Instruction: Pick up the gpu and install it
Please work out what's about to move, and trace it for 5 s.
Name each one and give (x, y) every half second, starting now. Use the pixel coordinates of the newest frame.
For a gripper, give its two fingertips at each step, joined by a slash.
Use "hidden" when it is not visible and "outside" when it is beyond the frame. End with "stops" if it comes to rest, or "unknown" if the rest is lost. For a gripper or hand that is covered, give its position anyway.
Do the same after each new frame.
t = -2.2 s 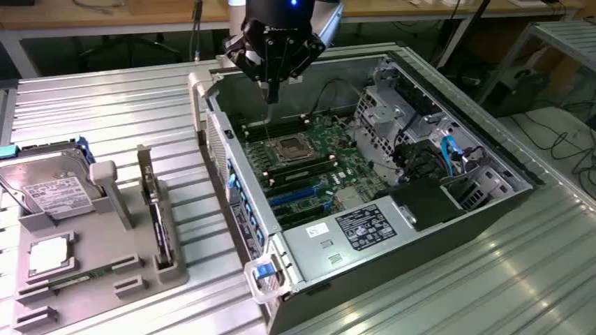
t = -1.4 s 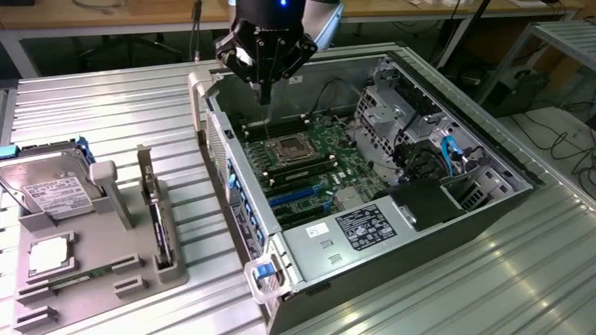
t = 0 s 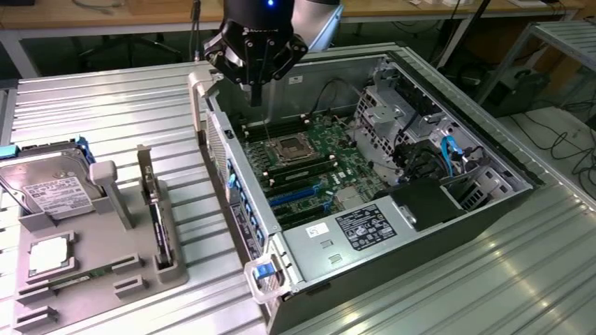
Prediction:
gripper: (255, 102)/(255, 102) (252, 103)/(252, 103) (250, 103)/(249, 103) (247, 103)/(247, 103) (245, 104)/(244, 104) (243, 104)/(243, 104) (241, 105)/(241, 105) (239, 105)/(238, 105) (236, 105)/(236, 105) stops

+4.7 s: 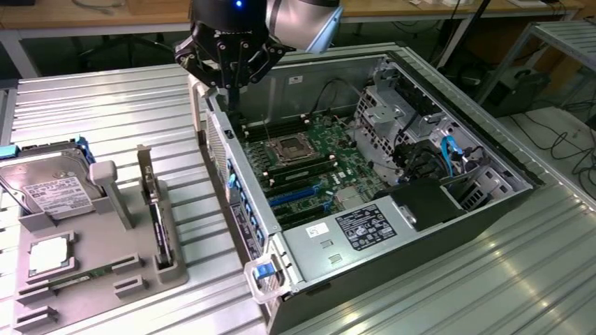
gripper: (233, 106)/(233, 106) (231, 106)/(231, 106) (229, 107)/(229, 107) (226, 108)/(225, 108) (222, 109)/(221, 109) (219, 109)/(218, 109) (216, 110)/(215, 110) (212, 111)/(212, 111) (209, 113)/(209, 113) (205, 115)/(205, 115) (196, 120)/(195, 120)

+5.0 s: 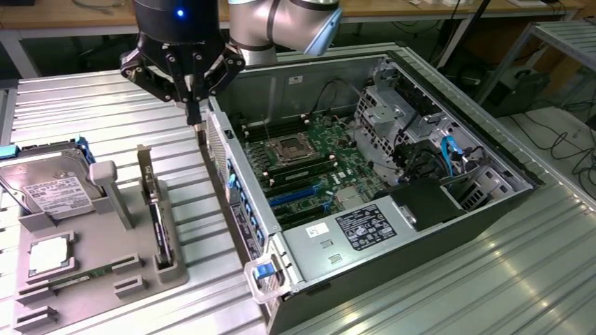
gripper: (196, 120)/(195, 120) (190, 122)/(190, 122) (184, 124)/(184, 124) (175, 127)/(175, 127) (165, 131)/(165, 131) (151, 135)/(151, 135) (142, 139)/(141, 139) (133, 142)/(132, 142) (128, 143)/(127, 144) stops

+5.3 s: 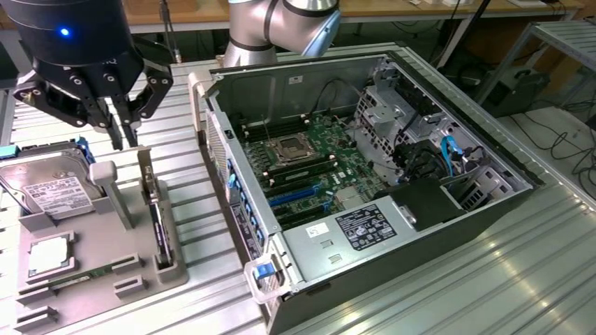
gripper: (131, 143)/(124, 144) (143, 140)/(110, 146) (153, 139)/(99, 147) (153, 142)/(101, 151) (153, 142)/(101, 152) (154, 142)/(101, 152) (154, 143)/(102, 153) (154, 144)/(102, 154) stops

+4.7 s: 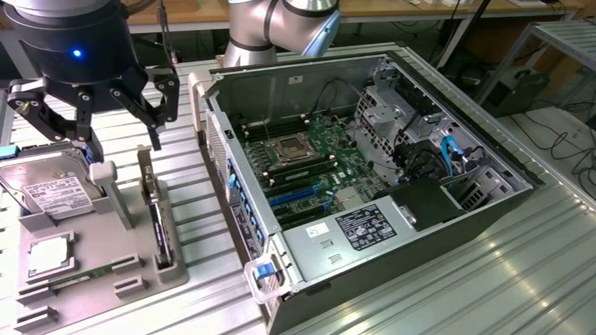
gripper: (155, 146)/(103, 157) (155, 148)/(104, 158) (156, 149)/(105, 160) (156, 150)/(105, 161) (156, 152)/(106, 162) (156, 153)/(106, 163) (157, 154)/(107, 164) stops

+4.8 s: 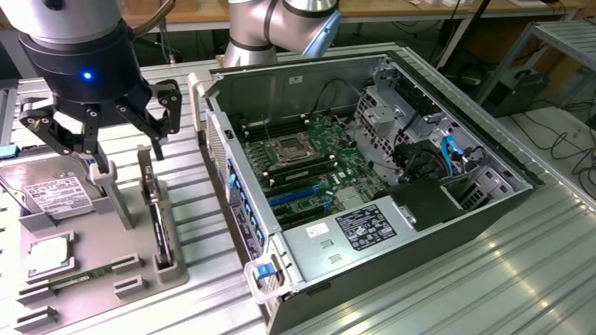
gripper: (158, 157)/(108, 168) (158, 158)/(109, 169) (159, 160)/(110, 171) (159, 163)/(111, 174) (160, 165)/(112, 176) (160, 166)/(112, 178) (160, 167)/(113, 179) (161, 169)/(113, 180) (161, 172)/(114, 183) stops

